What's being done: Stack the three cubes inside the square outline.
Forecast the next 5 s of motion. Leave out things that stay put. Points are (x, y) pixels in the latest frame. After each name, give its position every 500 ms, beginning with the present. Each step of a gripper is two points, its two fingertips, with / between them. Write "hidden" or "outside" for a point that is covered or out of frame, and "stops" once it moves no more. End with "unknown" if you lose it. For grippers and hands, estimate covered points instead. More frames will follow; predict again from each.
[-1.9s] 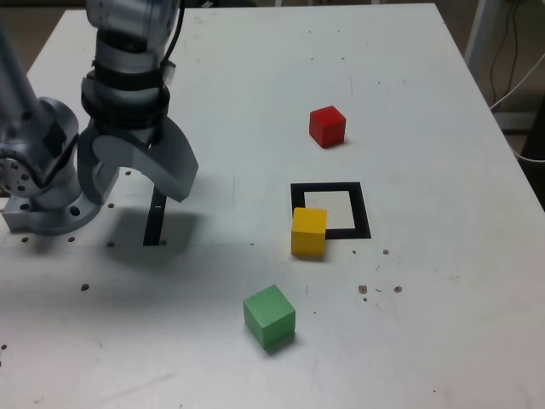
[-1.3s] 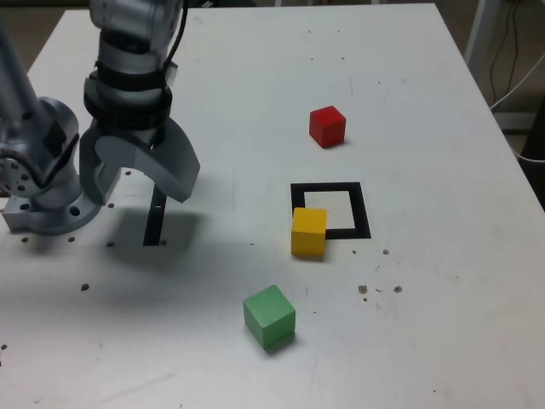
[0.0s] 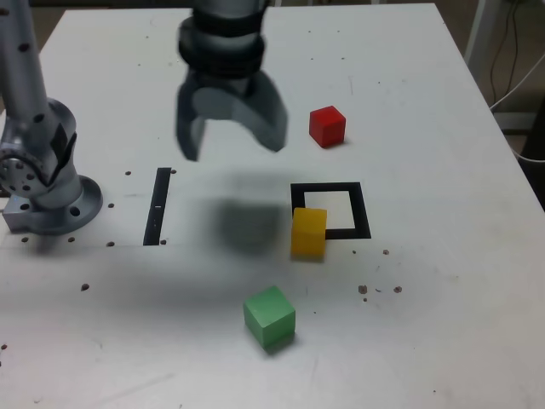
gripper: (276, 166)/(201, 149) (321, 147)/(248, 134) (358, 133)/(289, 126) (364, 123)/(301, 118) (362, 120)/(304, 119) (355, 129)/(301, 129) (347, 140)/(301, 139) (331, 138)/(310, 138) (329, 139)/(309, 139) (329, 136)/(308, 136) (338, 148)/(314, 146)

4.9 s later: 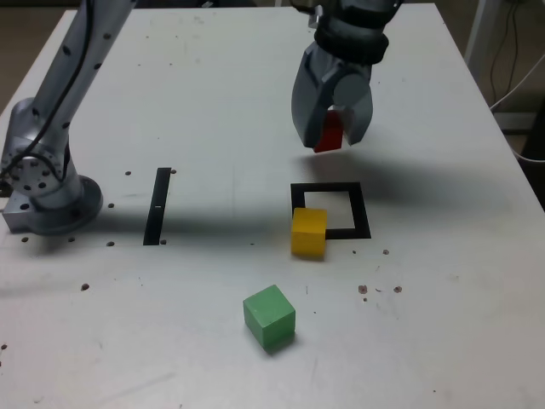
red cube: (326, 131) (325, 153) (326, 184) (329, 196) (332, 200) stops
gripper: (336, 144)/(312, 142) (336, 168)/(309, 163) (337, 199)/(310, 193) (342, 210)/(314, 204) (376, 218)/(309, 204) (371, 214)/(300, 199) (359, 196)/(283, 182) (349, 224)/(269, 208) (343, 251)/(266, 233) (335, 274)/(267, 256) (311, 273)/(273, 263)

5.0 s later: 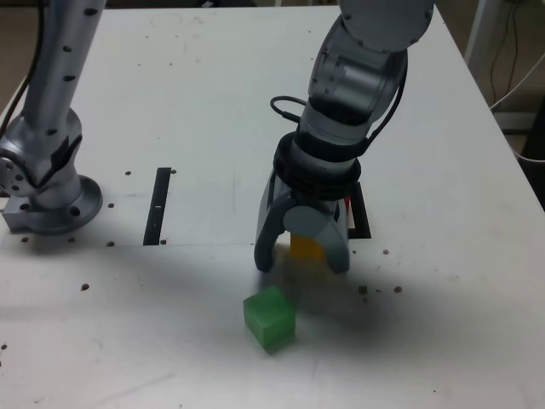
yellow cube: (307, 234) (298, 235) (287, 221) (287, 180) (308, 150) (322, 155) (330, 165) (334, 174) stops
gripper: (311, 273)/(273, 263) (302, 272)/(273, 265) (297, 266)/(268, 258) (298, 212)/(267, 205) (320, 187)/(289, 179) (334, 194)/(305, 184) (341, 205)/(313, 196) (348, 216)/(315, 205) (379, 226)/(307, 202) (384, 193)/(307, 172) (378, 182)/(299, 163)

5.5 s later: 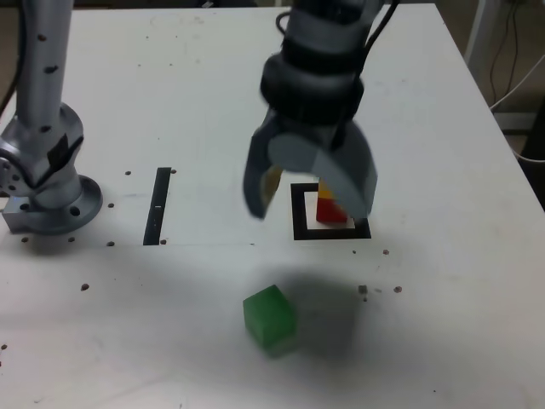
green cube: (269, 316) (269, 316) (269, 316) (269, 316) hidden hidden hidden hidden hidden (301, 175) (315, 139)
gripper: (355, 237)/(269, 207) (338, 314)/(250, 272) (329, 323)/(251, 268) (302, 326)/(239, 261) (291, 368)/(233, 298) (286, 365)/(248, 320) (276, 344)/(254, 321) (275, 343)/(253, 320) (281, 284)/(257, 261) (310, 226)/(281, 208) (332, 166)/(301, 158)

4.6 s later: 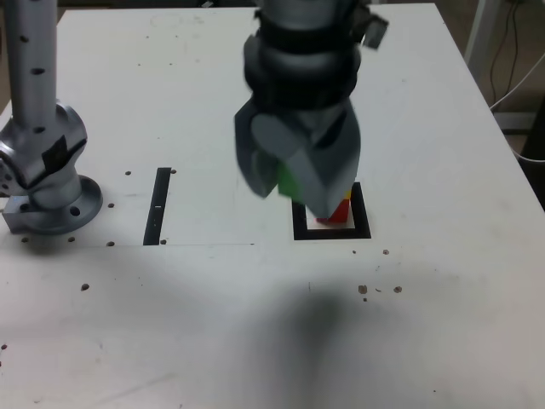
green cube: (301, 175) (318, 130) (335, 142) (339, 141) (336, 148) stops
gripper: (315, 210)/(285, 195) (334, 159)/(303, 152) (346, 171)/(316, 164) (350, 166)/(322, 160) (370, 178)/(318, 165) (389, 185)/(314, 165) (393, 148)/(310, 132) (369, 143)/(286, 126) (261, 144)/(180, 126) (204, 207)/(131, 188) (190, 221)/(118, 201)

